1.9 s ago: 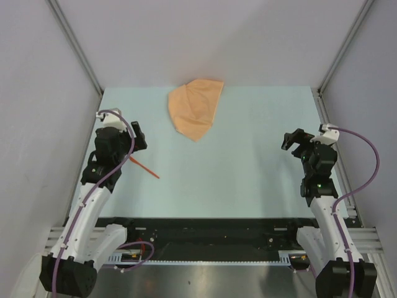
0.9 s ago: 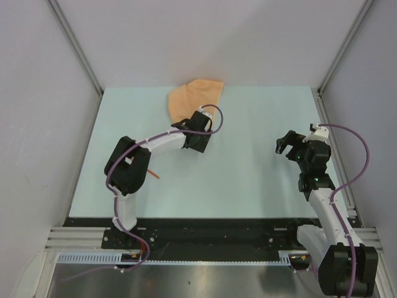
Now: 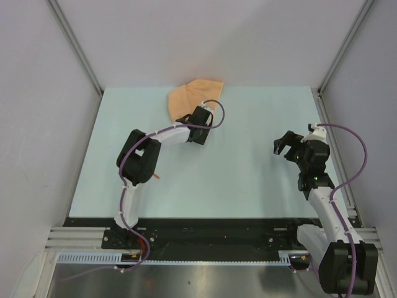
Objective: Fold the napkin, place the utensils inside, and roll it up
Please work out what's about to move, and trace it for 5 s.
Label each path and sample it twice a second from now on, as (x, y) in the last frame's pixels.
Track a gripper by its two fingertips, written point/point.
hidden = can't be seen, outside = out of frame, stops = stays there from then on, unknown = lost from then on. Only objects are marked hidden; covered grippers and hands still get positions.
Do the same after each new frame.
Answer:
peach cloth napkin: (195, 108) (208, 109) (222, 110) (235, 111) (249, 112) (263, 113) (276, 113) (290, 114) (303, 115) (312, 118) (220, 142)
robot's left gripper: (192, 137)/(201, 140) (196, 138)/(197, 139) (193, 149)/(193, 149) (178, 180)/(178, 180) (171, 180)/(171, 180) (167, 180)/(167, 180) (167, 180)/(167, 180) (165, 174)/(165, 174) (143, 123)/(143, 123) (163, 108)/(176, 112) (194, 146)/(208, 155)
robot's right gripper: (275, 141)/(294, 146) (275, 141)/(294, 147) (263, 140)/(282, 144) (230, 133)/(246, 135) (219, 118)/(229, 125) (216, 108)/(225, 114) (210, 111)/(220, 116) (221, 117)/(221, 117) (250, 65)/(250, 65) (278, 66)/(278, 66) (245, 84)/(245, 84)

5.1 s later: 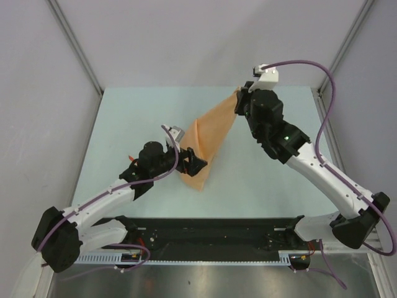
peach cloth napkin: (208, 140) (204, 151) (206, 151) (206, 150) (207, 149) (217, 142) (209, 150) (194, 145) (205, 136) (228, 129) (208, 108)
robot's left gripper: (192, 153)/(207, 161) (196, 181)/(210, 189) (185, 187)/(200, 193) (183, 187)/(193, 190) (182, 183)/(182, 183) (141, 133)/(141, 133) (112, 110)/(112, 110) (111, 109)/(111, 109) (112, 100)/(112, 100) (153, 85)/(153, 85) (130, 87)/(130, 87)
robot's right gripper: (240, 92)/(240, 92) (231, 115)/(231, 115) (238, 116)/(238, 116) (237, 116)/(237, 116) (240, 113)/(240, 113) (270, 94)/(270, 94) (280, 94)/(280, 94) (287, 94)/(287, 94) (299, 81)/(299, 81) (300, 63)/(300, 63) (303, 68)/(303, 68)

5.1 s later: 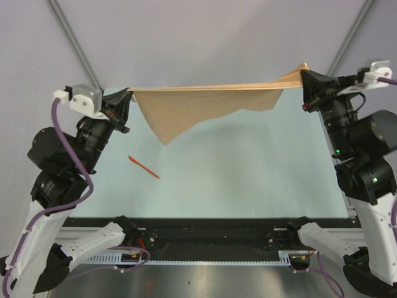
peach cloth napkin: (205, 106) (217, 124) (217, 146) (219, 146) (220, 145) (220, 145) (220, 145) (220, 145) (221, 145) (227, 147) (241, 152)
robot's left gripper: (129, 87)/(129, 87) (124, 83)/(124, 83) (172, 79)/(172, 79) (161, 100)/(179, 101) (157, 118)/(176, 117) (159, 124)/(177, 125) (158, 123)/(177, 124) stops
robot's right gripper: (305, 68)/(305, 68) (304, 58)/(304, 58) (262, 80)/(262, 80) (251, 97)/(267, 102) (261, 136)/(278, 142) (275, 167)/(285, 171) (277, 179)/(284, 183) (277, 181)/(282, 183) (279, 181)/(279, 181) (293, 175)/(293, 175) (315, 170)/(315, 170)

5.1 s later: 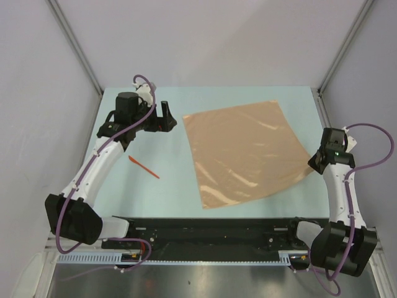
peach cloth napkin: (243, 153) (235, 149) (227, 145) (224, 143) stops
robot's left gripper: (157, 121)/(176, 122) (157, 121)/(176, 122) (155, 120)/(173, 121) (154, 120)/(173, 121) (155, 121)/(173, 121) (155, 120)/(173, 121) (153, 121)/(172, 121) (145, 122)/(163, 120) (102, 123)/(121, 114) stops
robot's right gripper: (316, 167)/(316, 167) (264, 133)/(264, 133) (219, 126)/(219, 126) (205, 122)/(205, 122) (192, 116)/(192, 116) (190, 118)/(190, 118) (186, 116)/(187, 116) (179, 114)/(190, 116) (156, 150)/(166, 145) (147, 172)/(153, 165) (150, 174)/(154, 167)

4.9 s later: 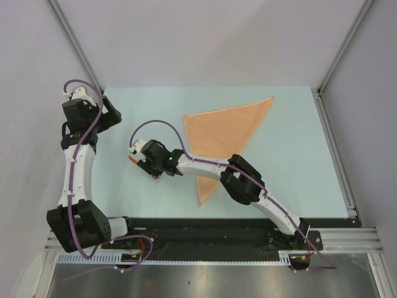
orange plastic knife: (144, 167) (144, 167) (155, 162) (207, 133) (233, 140) (234, 145) stops
robot's left gripper: (100, 123)/(119, 114) (101, 122)/(120, 114) (102, 122)/(120, 113) (104, 122)/(122, 113) (105, 120)/(122, 112) (105, 120)/(122, 112) (105, 120)/(122, 112) (106, 120)/(123, 112) (109, 120)/(126, 111) stops
robot's right gripper: (150, 173)/(155, 167) (150, 175)/(152, 171) (163, 171)/(163, 171) (216, 140)/(216, 140) (231, 147)/(231, 147) (232, 153)/(232, 153) (231, 151)/(231, 151) (218, 144)/(226, 146) (199, 185)/(207, 177) (194, 208)/(200, 194) (197, 212)/(203, 198)

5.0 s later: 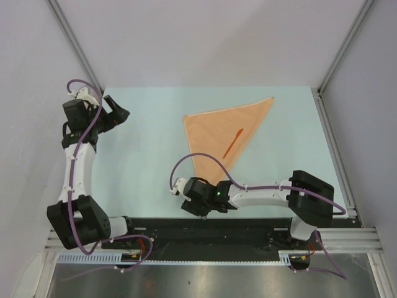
peach cloth napkin: (222, 141) (222, 141) (222, 141) (221, 142) (213, 150) (217, 147) (219, 144) stops
orange plastic knife: (233, 143) (233, 143) (233, 143) (232, 145) (224, 159) hidden (224, 159) stops
robot's right gripper: (197, 212)/(203, 198) (199, 212)/(204, 200) (199, 207)/(201, 201) (199, 205)/(199, 205) (180, 208)/(180, 208) (213, 163)/(213, 163) (237, 149)/(237, 149) (243, 150)/(243, 150) (246, 151)/(246, 151) (246, 141)/(258, 141) (256, 136)/(269, 139)

